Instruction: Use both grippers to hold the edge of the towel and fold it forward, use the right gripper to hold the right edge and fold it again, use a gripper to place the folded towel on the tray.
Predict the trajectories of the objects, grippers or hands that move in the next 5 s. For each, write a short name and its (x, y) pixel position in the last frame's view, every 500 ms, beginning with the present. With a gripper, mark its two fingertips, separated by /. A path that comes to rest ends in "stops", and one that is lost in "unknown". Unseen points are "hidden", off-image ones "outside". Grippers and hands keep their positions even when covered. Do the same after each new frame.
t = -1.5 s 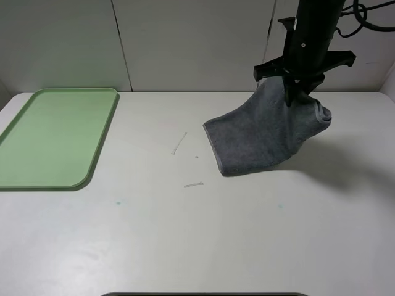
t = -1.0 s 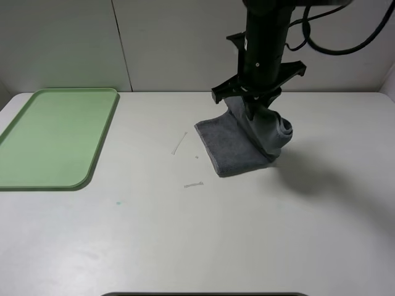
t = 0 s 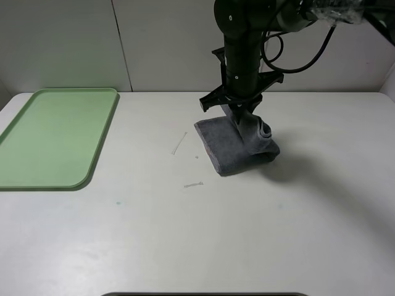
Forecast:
gray towel with orange stripes: (236, 143) (234, 145) (231, 147) stops
right gripper: (238, 124)/(241, 121) (221, 115)/(241, 110) (204, 107)/(241, 100) (197, 99)/(241, 90) (195, 84)/(241, 74) (210, 87)/(258, 74) (247, 111)/(297, 92) (299, 148)/(338, 127) (353, 188)/(379, 164) outside outside

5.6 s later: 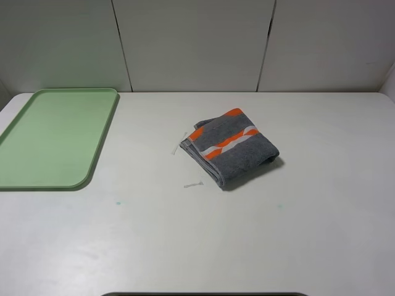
left gripper: outside outside outside outside outside outside outside (49, 133)/(0, 137) (90, 125)/(43, 126) (141, 122)/(96, 120) (184, 133)/(144, 126)

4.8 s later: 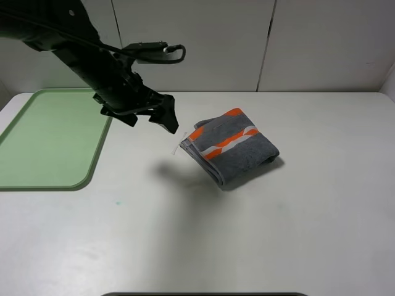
left gripper: (175, 131)/(133, 125) (204, 138)/(165, 130) (216, 138)/(181, 130) (223, 144)/(191, 136) (224, 147)/(193, 138) (220, 145)/(202, 141) (217, 144)/(206, 142) (215, 143)/(208, 142) (220, 145)/(201, 141) (225, 146)/(195, 140) (229, 144)/(199, 140)

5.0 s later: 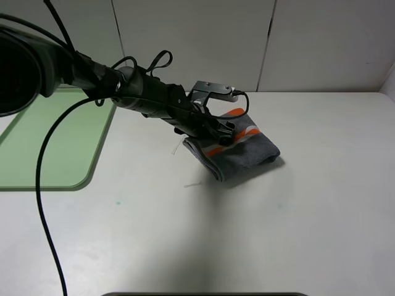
gray towel with orange stripes: (231, 146) (232, 144) (233, 144) (214, 148) (187, 148) (154, 147) (119, 146) (87, 141) (69, 133) (59, 137) (47, 138)
left gripper: (229, 144)/(199, 140) (224, 144)/(215, 143) (224, 144)/(218, 143) (207, 143)/(201, 142) (184, 138)/(178, 137) (153, 133)/(147, 132) (120, 130)/(114, 130) (88, 126)/(82, 126) (67, 120)/(61, 120) (57, 128)/(51, 128) (46, 127)/(37, 128)

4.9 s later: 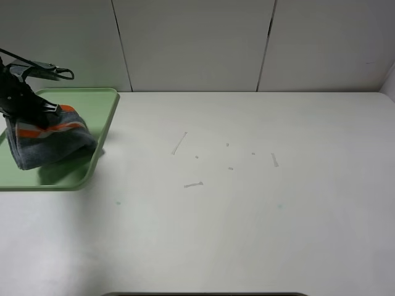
gray towel with orange stripes: (48, 138) (42, 143) (39, 146) stops
left gripper: (46, 127)/(40, 128) (46, 129)/(21, 129) (48, 130)/(7, 128) (44, 122)/(2, 120) (18, 115)/(0, 115) outside outside outside outside outside outside

